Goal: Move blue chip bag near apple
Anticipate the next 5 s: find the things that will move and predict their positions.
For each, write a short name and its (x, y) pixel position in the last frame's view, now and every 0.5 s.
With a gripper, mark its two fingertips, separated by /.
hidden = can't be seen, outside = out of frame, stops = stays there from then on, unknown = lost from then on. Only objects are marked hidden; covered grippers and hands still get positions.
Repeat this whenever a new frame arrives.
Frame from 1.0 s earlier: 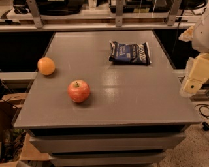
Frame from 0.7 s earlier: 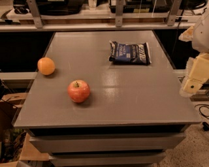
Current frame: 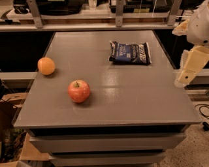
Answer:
blue chip bag: (130, 53) (130, 53) (130, 53) (130, 53) (130, 53) (130, 53) (130, 53) (129, 54) (129, 51) (128, 49) (127, 47)
robot gripper: (179, 85)/(173, 32) (166, 77)/(161, 30) (153, 69)/(149, 27) (143, 64)/(140, 26) (138, 65)/(136, 29) (136, 67)/(134, 33) (133, 67)/(132, 41) (132, 61)/(131, 52) (134, 54)/(134, 52) (135, 48)/(135, 46) (134, 45)/(134, 43)

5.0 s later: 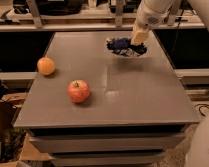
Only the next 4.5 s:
blue chip bag: (127, 47) (123, 49) (120, 56) (118, 63) (113, 68) (109, 71) (106, 72) (104, 75) (103, 82) (103, 82)
robot gripper: (134, 45)/(134, 43) (131, 48)/(131, 46) (128, 54)/(128, 53) (125, 62)/(125, 60) (119, 66)/(119, 64) (113, 69)/(113, 67) (110, 70)/(110, 68) (105, 74)/(106, 67) (98, 82)/(99, 63) (97, 83)/(99, 61)

